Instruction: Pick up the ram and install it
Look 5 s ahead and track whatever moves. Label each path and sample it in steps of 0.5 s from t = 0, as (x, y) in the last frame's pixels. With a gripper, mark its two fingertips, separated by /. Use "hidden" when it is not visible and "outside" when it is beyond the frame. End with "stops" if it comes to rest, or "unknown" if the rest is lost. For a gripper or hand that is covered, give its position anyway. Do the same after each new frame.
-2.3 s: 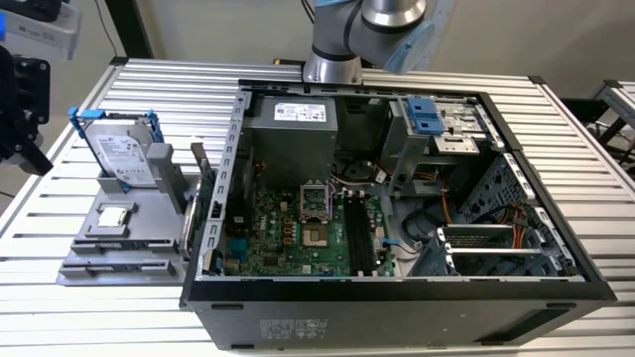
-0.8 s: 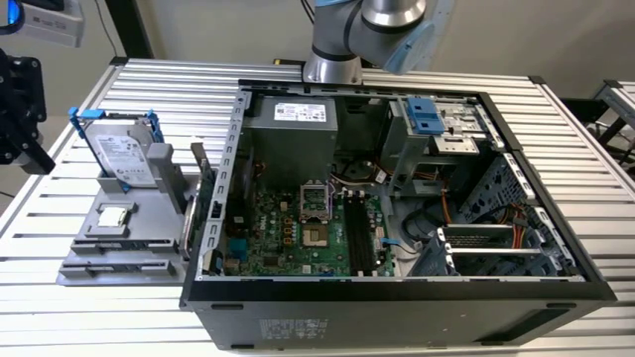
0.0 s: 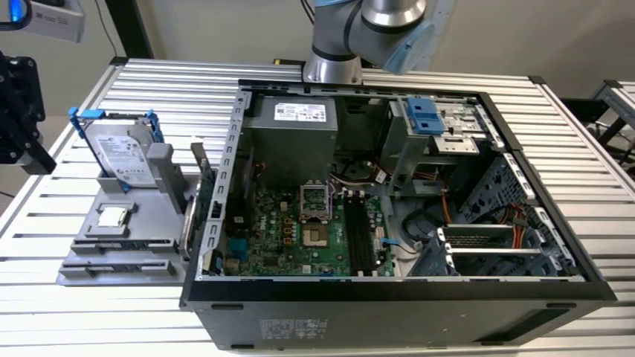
gripper: (46, 168)/(46, 168) (46, 169)/(46, 169) (46, 169)/(46, 169) (55, 130)/(19, 196) (55, 130)/(19, 196) (55, 130)/(19, 196) (56, 133)/(21, 198) (59, 137)/(25, 202) (62, 141)/(29, 206) (65, 145)/(32, 209) (68, 149)/(36, 213)

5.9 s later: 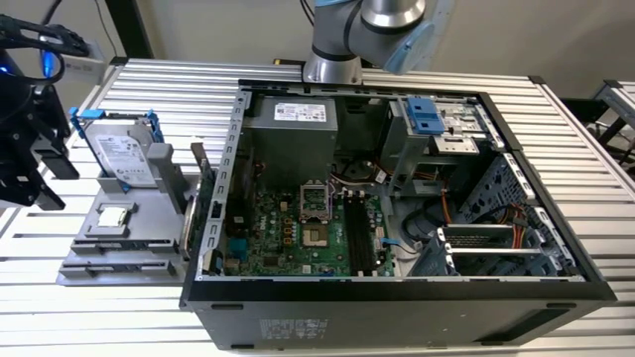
gripper: (72, 155)/(41, 218) (74, 158)/(44, 221) (76, 161)/(47, 224) (78, 164)/(50, 227) (80, 167)/(52, 229) (82, 170)/(55, 232) (83, 173)/(57, 235) (86, 176)/(60, 238) (88, 180)/(63, 241) (89, 184)/(64, 246) (90, 189)/(65, 250)

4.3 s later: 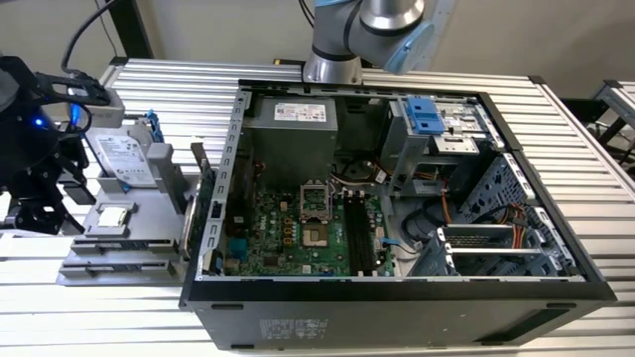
gripper: (89, 182)/(64, 243) (89, 187)/(64, 249) (90, 191)/(66, 252) (92, 194)/(68, 256) (94, 197)/(70, 259) (96, 200)/(73, 261) (98, 203)/(75, 264) (100, 207)/(78, 267) (101, 212)/(79, 272) (102, 216)/(80, 276) (103, 218)/(82, 279)

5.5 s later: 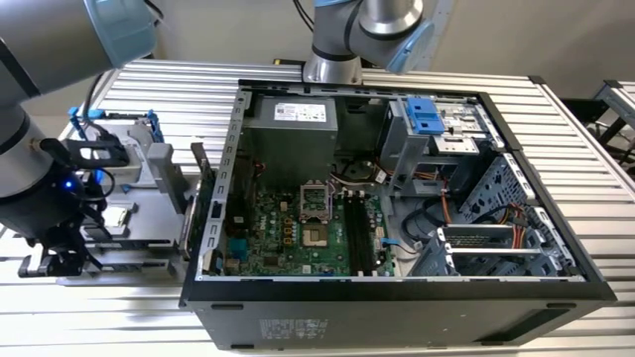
gripper: (105, 221)/(84, 281) (107, 223)/(86, 283) (109, 226)/(88, 285) (111, 229)/(91, 288) (113, 232)/(93, 290) stops

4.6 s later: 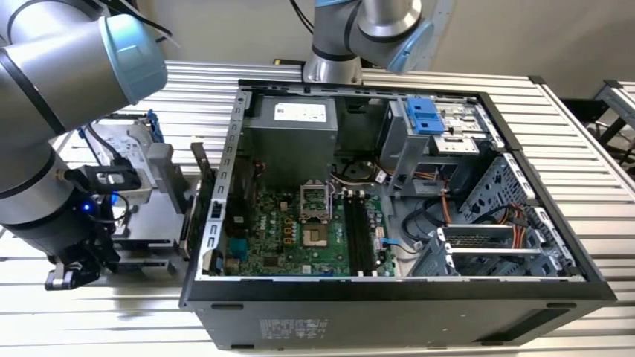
RAM stick: (116, 267) (116, 267) (116, 266) (115, 266) (115, 265) (115, 264) (113, 263) (112, 262) (110, 261) (108, 258) (106, 255)
gripper: (115, 235)/(96, 292) (114, 233)/(95, 291) (113, 232)/(94, 290) (109, 257)/(105, 269) (107, 263)/(107, 263) (107, 263)/(107, 263) (106, 262)/(106, 262) (105, 261)/(105, 261) (104, 259)/(104, 259) (102, 257)/(102, 257) (99, 254)/(99, 254)

